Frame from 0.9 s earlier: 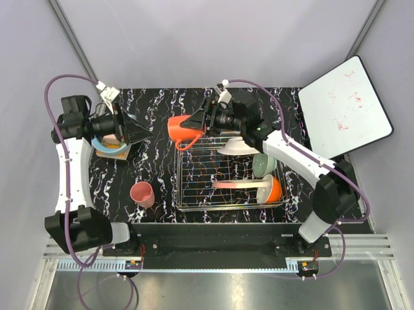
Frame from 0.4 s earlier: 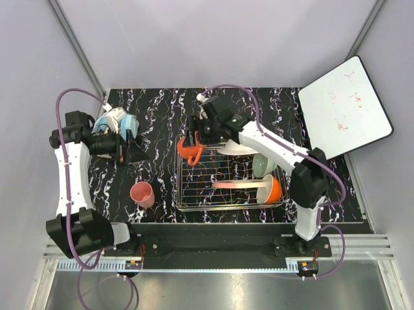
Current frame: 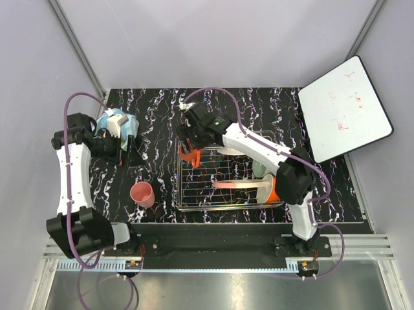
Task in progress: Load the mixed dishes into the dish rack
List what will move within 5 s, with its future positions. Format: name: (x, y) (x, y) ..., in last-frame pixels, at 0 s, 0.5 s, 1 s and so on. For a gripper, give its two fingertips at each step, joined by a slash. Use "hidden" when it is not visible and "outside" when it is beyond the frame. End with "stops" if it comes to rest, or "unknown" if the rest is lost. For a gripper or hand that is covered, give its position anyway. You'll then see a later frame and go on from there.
pink cup: (142, 194) (142, 194) (142, 194) (142, 194) (142, 194) (142, 193) (141, 189) (155, 153) (162, 130) (166, 131) (170, 133)
robot's left gripper: (130, 159)/(145, 163) (125, 168)/(141, 174) (124, 170)/(140, 177) (125, 173)/(141, 180) (125, 178)/(139, 185) (128, 183)/(138, 187) (135, 185)/(135, 185) (145, 127)/(145, 127) (155, 124)/(155, 124) (161, 124)/(161, 124) (167, 126)/(167, 126)
robot's right gripper: (185, 151)/(201, 144) (188, 159)/(204, 150) (188, 156)/(203, 146) (188, 158)/(205, 147) (189, 154)/(207, 141) (190, 137)/(211, 126) (196, 142)/(219, 133) (191, 136)/(200, 141) (186, 129)/(185, 137) (183, 133)/(183, 141) (181, 132)/(179, 141)

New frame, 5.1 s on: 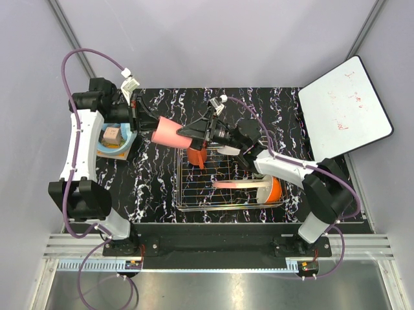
pink cup: (171, 134) (171, 135) (176, 150) (197, 174) (199, 179) (199, 184) stops
robot's left gripper: (167, 126)/(167, 126) (165, 122)/(165, 132) (143, 136)/(149, 143) (142, 143)/(148, 150) (142, 147)/(149, 154) (143, 154)/(151, 162) (143, 155)/(151, 163) (143, 156)/(152, 164) (143, 156)/(151, 164) (143, 154)/(158, 161) (141, 133)/(160, 137)
robot's right gripper: (179, 133)/(177, 141) (179, 135)/(178, 143) (177, 151)/(191, 148) (194, 180)/(209, 170) (195, 183)/(208, 172) (195, 189)/(208, 177) (194, 193)/(206, 181) (189, 193)/(205, 177) (187, 185)/(204, 168) (265, 102)/(292, 105) (275, 120)/(299, 126)

